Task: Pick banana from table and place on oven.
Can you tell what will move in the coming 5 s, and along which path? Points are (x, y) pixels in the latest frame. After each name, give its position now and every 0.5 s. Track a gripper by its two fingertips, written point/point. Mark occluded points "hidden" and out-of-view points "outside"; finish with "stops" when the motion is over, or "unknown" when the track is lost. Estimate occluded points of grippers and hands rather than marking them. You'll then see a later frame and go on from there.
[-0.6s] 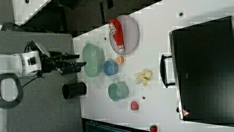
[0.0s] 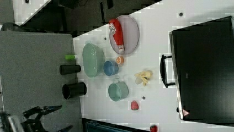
peeled toy banana: (143, 77) (143, 77) (143, 77) (143, 77) (144, 78) (143, 78) (136, 76) (131, 77) (127, 81) (123, 84) (141, 85)
black robot gripper: (62, 106)/(73, 126) (84, 95)/(94, 112) (106, 84)/(116, 99) (128, 73)/(137, 85) (138, 74)/(145, 83) (141, 75)/(147, 81) (135, 74)/(139, 79) (130, 74)/(133, 79) (125, 77)/(129, 82) (121, 80)/(125, 86) (139, 80)/(145, 87)

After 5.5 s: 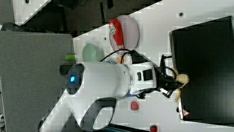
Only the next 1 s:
peeled toy banana: (178, 82) (180, 77) (181, 73)
black robot gripper: (177, 78)/(184, 84) (171, 79)/(179, 84) (165, 80)/(175, 83)

